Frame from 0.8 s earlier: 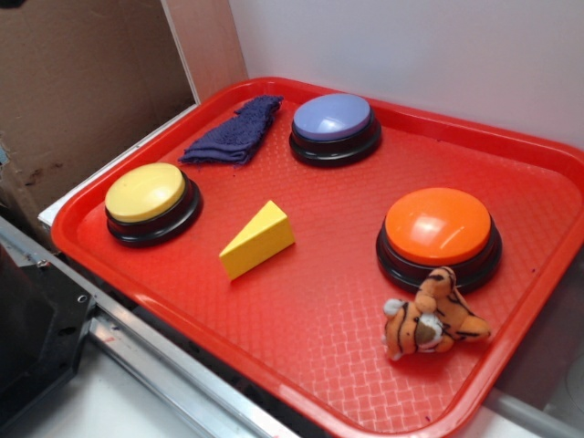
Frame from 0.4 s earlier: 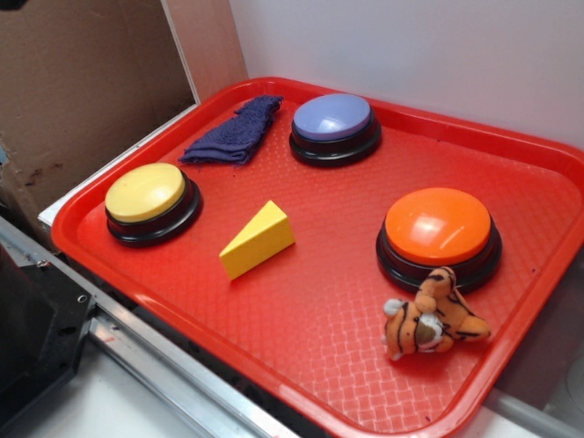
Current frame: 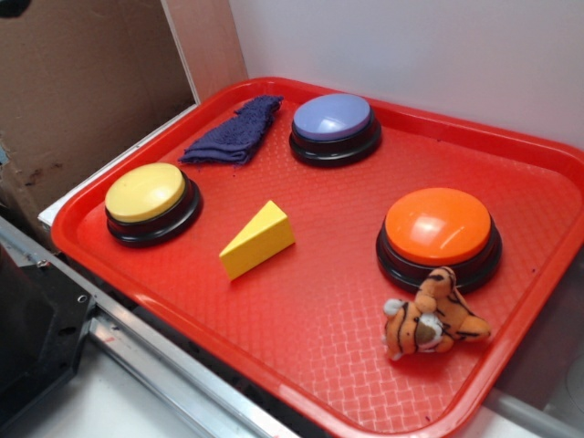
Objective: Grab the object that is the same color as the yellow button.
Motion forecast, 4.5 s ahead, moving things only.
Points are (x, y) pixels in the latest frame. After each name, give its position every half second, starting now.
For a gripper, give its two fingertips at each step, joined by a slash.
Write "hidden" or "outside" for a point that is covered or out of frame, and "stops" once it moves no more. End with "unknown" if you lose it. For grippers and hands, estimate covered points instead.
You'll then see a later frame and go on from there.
yellow cheese wedge: (260, 240) (260, 240) (260, 240) (260, 240) (259, 240) (259, 240) (260, 241) (246, 222) (177, 128) (108, 34)
robot's right gripper: outside/(16, 8) outside (225, 49)/(259, 71) (187, 143)/(213, 171) (232, 210)/(256, 241) (252, 247)/(275, 279) (244, 258)/(266, 285) (246, 268)/(259, 283) (231, 219)/(246, 234) (111, 70)/(130, 80)

